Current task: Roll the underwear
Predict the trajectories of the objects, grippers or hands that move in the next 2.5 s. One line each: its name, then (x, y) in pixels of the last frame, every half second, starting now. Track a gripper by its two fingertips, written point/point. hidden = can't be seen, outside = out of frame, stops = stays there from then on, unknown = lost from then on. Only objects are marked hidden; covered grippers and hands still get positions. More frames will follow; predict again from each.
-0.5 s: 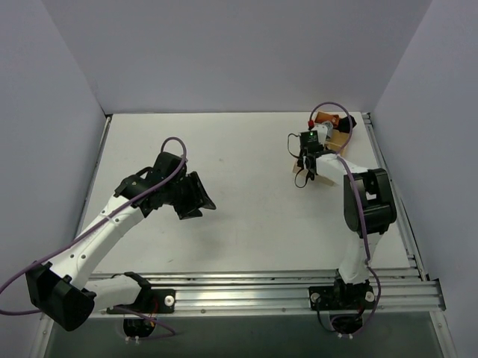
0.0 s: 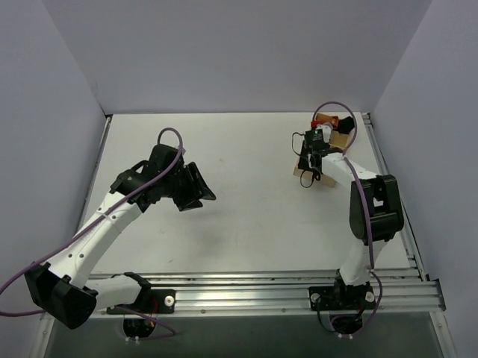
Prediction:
robot's left gripper: (203, 203)/(214, 196) (204, 201)/(215, 193) (202, 200)/(213, 193) (202, 198)/(214, 190) (209, 174)/(229, 163) (213, 172)/(232, 163)
robot's right gripper: (305, 166)/(316, 168) (310, 154)/(318, 155) (308, 152)/(314, 153) (311, 148)/(322, 151) (305, 140)/(334, 149) (293, 164)/(321, 174)

